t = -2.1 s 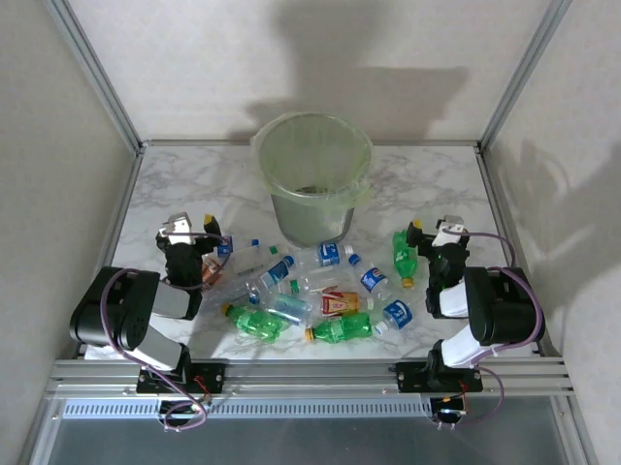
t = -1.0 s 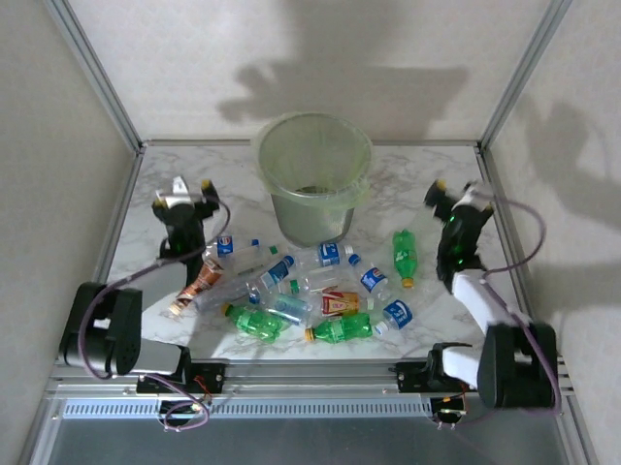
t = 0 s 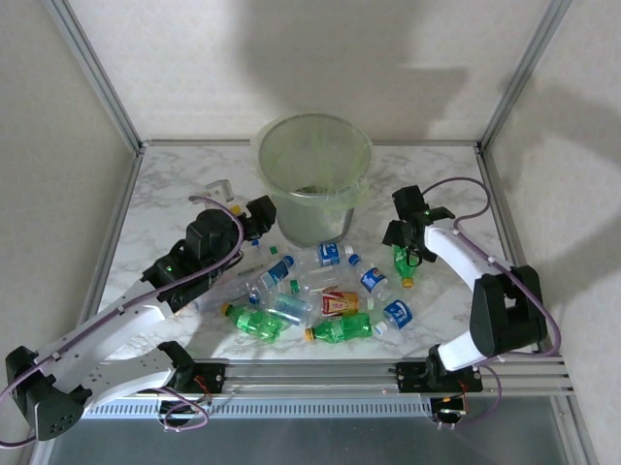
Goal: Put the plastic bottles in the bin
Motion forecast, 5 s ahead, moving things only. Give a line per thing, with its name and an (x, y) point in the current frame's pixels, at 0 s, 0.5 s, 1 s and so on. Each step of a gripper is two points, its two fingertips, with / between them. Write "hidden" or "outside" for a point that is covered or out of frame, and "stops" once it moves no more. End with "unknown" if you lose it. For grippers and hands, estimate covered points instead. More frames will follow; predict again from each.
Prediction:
green bottle with yellow cap: (405, 257) (404, 256) (403, 256) (408, 215) (414, 171) (368, 146) (327, 148) (313, 197) stops
robot's left gripper: (240, 206)/(267, 198) (241, 212)/(266, 203) (243, 213)/(268, 204) (245, 213)/(271, 205) (247, 208)/(273, 199) (241, 210)/(267, 200) (207, 219)/(232, 205) (223, 251)/(249, 241) (235, 280)/(260, 271) (240, 283)/(264, 274) (246, 282)/(267, 273)
robot's right gripper: (395, 241)/(424, 251) (388, 248)/(414, 257) (393, 250)/(414, 258) (398, 239)/(417, 247) (405, 162)/(425, 172) (337, 112)/(359, 119) (316, 119)/(343, 126) (309, 129)/(342, 135) (315, 202)/(347, 202) stops

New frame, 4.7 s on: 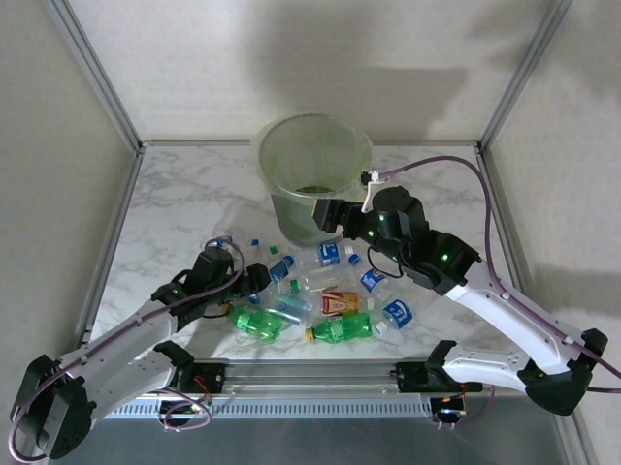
blue-label water bottle with blue cap: (271, 277) (271, 277) (271, 277) (266, 271) (245, 244) (216, 193) (264, 146) (294, 147) (299, 178) (314, 201) (314, 201)
robot's left gripper: (243, 283)/(266, 274) (251, 283)/(271, 276) (254, 281)/(270, 276) (252, 275)/(267, 270) (231, 253)/(247, 248) (193, 207)/(212, 199) (250, 147)/(269, 140) (284, 152)/(302, 149) (280, 157)/(305, 155) (282, 147)/(309, 143) (253, 148)/(279, 143)
robot's right gripper: (318, 204)/(349, 205) (316, 204)/(347, 206) (316, 204)/(347, 206) (321, 202)/(353, 205) (330, 198)/(363, 203) (337, 196)/(369, 202) (359, 209)/(391, 218) (363, 214)/(395, 224) (367, 215)/(400, 227) (379, 222)/(413, 237) (399, 273)/(431, 292)

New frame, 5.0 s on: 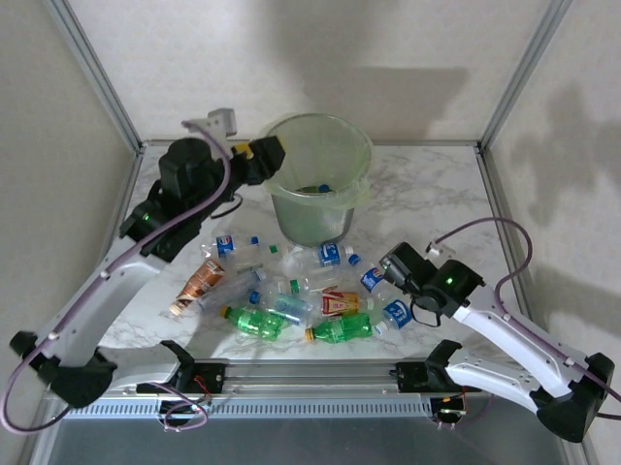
blue-label water bottle with white cap: (401, 311) (401, 311) (401, 311) (401, 309) (406, 307) (414, 247) (394, 185) (343, 144) (314, 145) (305, 177) (300, 181)
robot's left gripper: (255, 144)/(280, 139) (240, 206)/(263, 199) (241, 206)/(262, 198) (242, 208)/(263, 200) (241, 207)/(262, 199) (240, 207)/(261, 198) (239, 208)/(261, 199) (236, 208)/(258, 198) (231, 208)/(253, 197) (227, 207)/(249, 196) (219, 211)/(242, 198)
robot's right gripper: (399, 270)/(431, 290) (386, 297)/(413, 315) (386, 303)/(412, 322) (388, 302)/(408, 317) (395, 298)/(413, 313) (403, 249)/(421, 263) (387, 187)/(408, 197) (332, 127)/(353, 133) (303, 148)/(323, 152) (297, 162)/(323, 166) (299, 150)/(328, 155)

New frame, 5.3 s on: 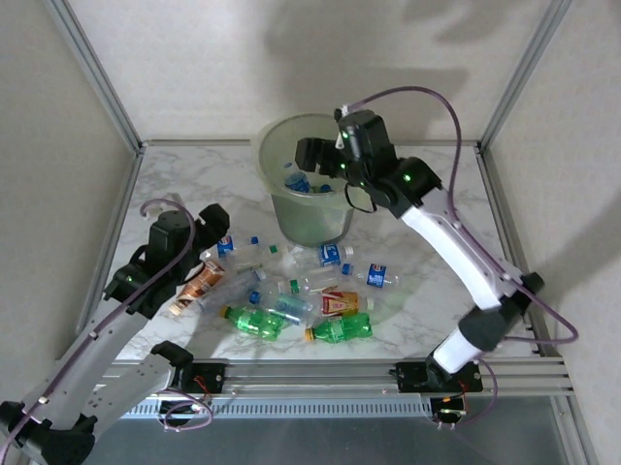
clear Pepsi bottle: (228, 244) (228, 244) (228, 244) (230, 243) (232, 241) (234, 238) (234, 239) (235, 239) (237, 235) stops
robot's left gripper: (195, 226)/(218, 210) (185, 253)/(204, 231) (195, 260)/(214, 232) (200, 255)/(220, 229) (203, 235)/(221, 210) (204, 238)/(221, 211) (210, 245)/(227, 219) (213, 251)/(230, 228) (216, 239)/(229, 221) stops
robot's right gripper: (303, 149)/(336, 153) (315, 194)/(347, 198) (323, 201)/(354, 206) (325, 203)/(356, 209) (325, 203)/(357, 210) (323, 205)/(355, 212) (324, 204)/(356, 211) (327, 202)/(358, 210) (329, 206)/(360, 213) (332, 206)/(362, 214) (334, 207)/(365, 215)

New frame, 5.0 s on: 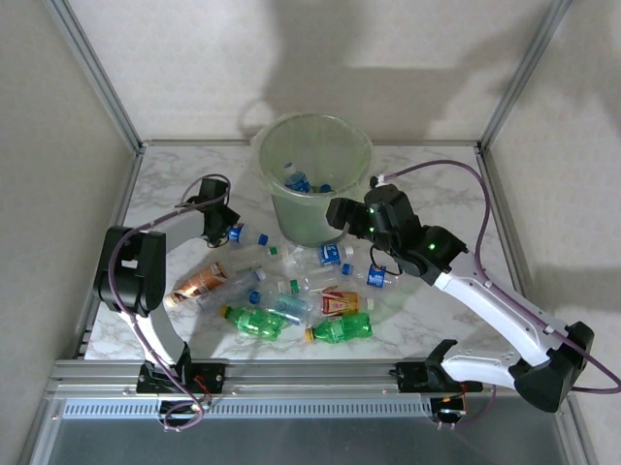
clear Pepsi bottle: (238, 232) (221, 213) (199, 145) (293, 121) (318, 150) (314, 166) (324, 183) (328, 188) stops
robot's left gripper: (219, 235)/(230, 220) (198, 214)/(210, 198) (167, 153)/(179, 133) (264, 104)/(281, 91) (300, 130)/(322, 127) (295, 138)/(318, 137) (294, 136)/(322, 134) (250, 125)/(278, 118) (231, 199)/(255, 191) (239, 224)/(261, 216) (242, 225)/(263, 218)
robot's right gripper: (334, 207)/(365, 215) (343, 204)/(373, 213) (366, 209)/(396, 220) (369, 218)/(399, 230) (369, 226)/(399, 239) (370, 229)/(399, 242) (372, 231)/(401, 243) (371, 241)/(402, 255) (365, 279)/(392, 292) (346, 315)/(373, 332) (346, 321)/(368, 342)

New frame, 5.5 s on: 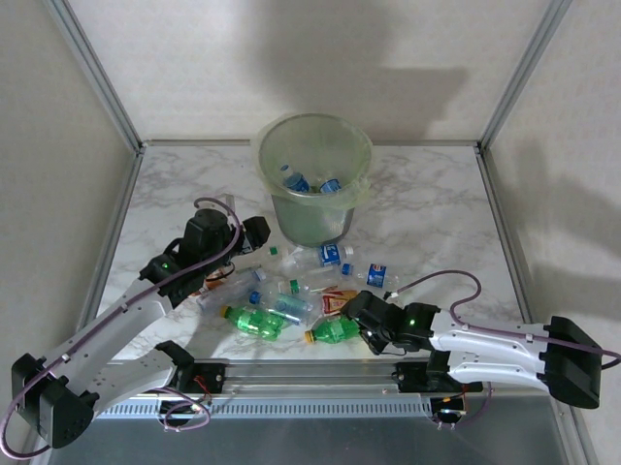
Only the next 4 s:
green bottle with yellow cap: (340, 329) (339, 330) (324, 311) (335, 264) (334, 254) (334, 243) (333, 234) (328, 210) (319, 142)
robot's left gripper: (243, 229)/(264, 222) (243, 230)/(264, 223) (243, 219)/(264, 212) (277, 224)/(292, 225) (302, 252)/(314, 259) (315, 260)/(322, 267) (317, 261)/(320, 265) (306, 229)/(312, 233) (305, 150)/(315, 151)
robot's right gripper: (347, 314)/(364, 336) (350, 314)/(362, 331) (336, 292)/(350, 306) (352, 243)/(368, 255) (365, 220)/(381, 233) (353, 216)/(369, 228) (349, 215)/(365, 227) (376, 204)/(401, 225) (393, 222)/(417, 244)

